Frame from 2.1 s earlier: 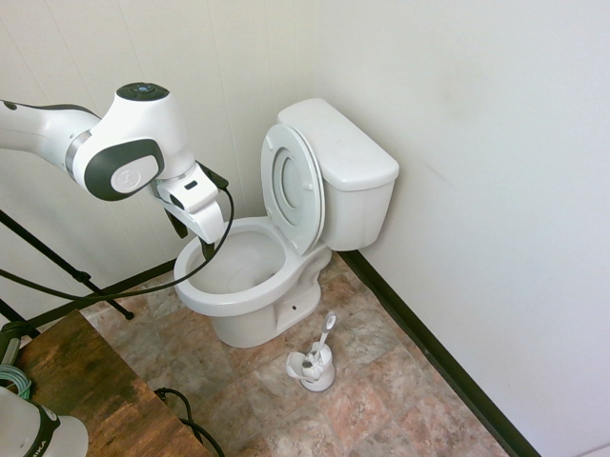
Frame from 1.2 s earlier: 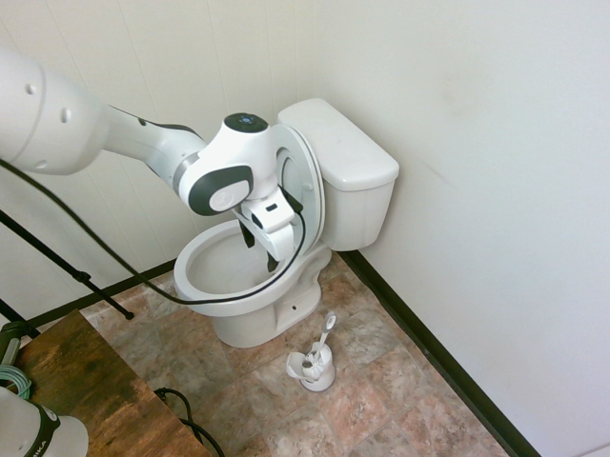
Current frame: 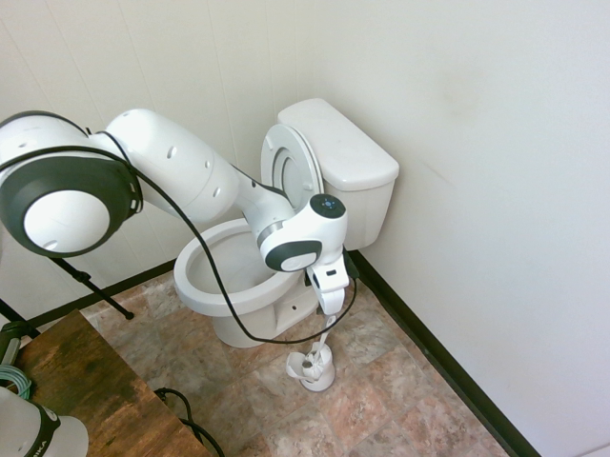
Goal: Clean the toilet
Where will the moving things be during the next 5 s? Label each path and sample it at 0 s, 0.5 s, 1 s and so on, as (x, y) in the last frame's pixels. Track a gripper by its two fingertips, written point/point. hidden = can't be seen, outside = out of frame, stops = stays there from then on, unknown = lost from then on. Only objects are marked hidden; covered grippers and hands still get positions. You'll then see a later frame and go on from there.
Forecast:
white toilet brush: (318, 348) (318, 348) (318, 348) (318, 348) (318, 347) (318, 346) (318, 348) (317, 349) (315, 342) (302, 321) (273, 275)
robot gripper: (323, 315)/(308, 286) (332, 324)/(318, 297) (339, 330)/(322, 307) (339, 333)/(324, 312) (338, 333)/(323, 316) (332, 328)/(326, 320) (328, 332)/(323, 326) (323, 335)/(318, 329) (318, 325)/(313, 319) (297, 297)/(291, 291) (256, 246)/(250, 240)

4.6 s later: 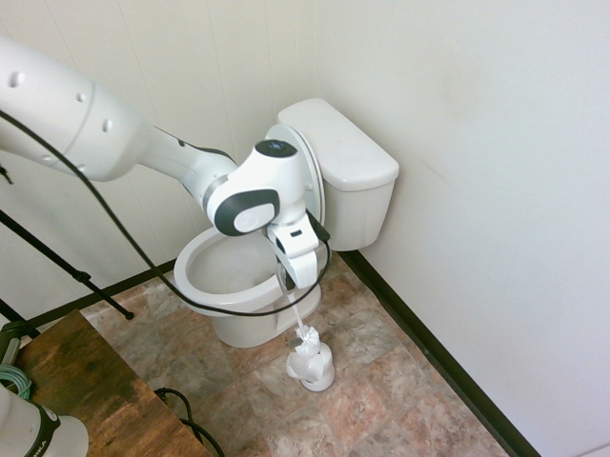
white toilet brush: (298, 315) (266, 265) (259, 253) (254, 245) (250, 240) (246, 247) (243, 254) (247, 261) (265, 259) (271, 245) (261, 236)
robot gripper: (291, 289)/(285, 284) (247, 235)/(241, 229) (244, 226)/(239, 221) (245, 220)/(240, 216) (244, 218)/(239, 214) (241, 226)/(236, 221) (237, 233)/(232, 228) (241, 242)/(236, 237) (264, 238)/(260, 234) (273, 220)/(268, 216) (262, 208)/(258, 204)

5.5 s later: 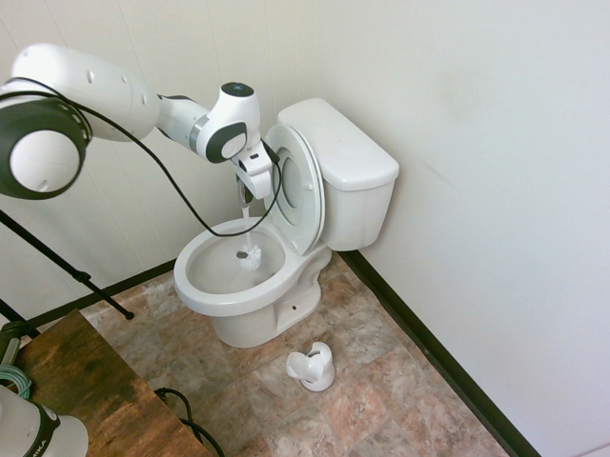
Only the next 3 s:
white toilet brush: (248, 231) (254, 232) (282, 255) (298, 288) (305, 321) (306, 328) (309, 339)
robot gripper: (248, 202)/(243, 198) (249, 200)/(244, 196) (278, 229)/(273, 223) (300, 262)/(295, 257) (312, 292)/(306, 288) (315, 304)/(309, 299) (319, 316)/(314, 311)

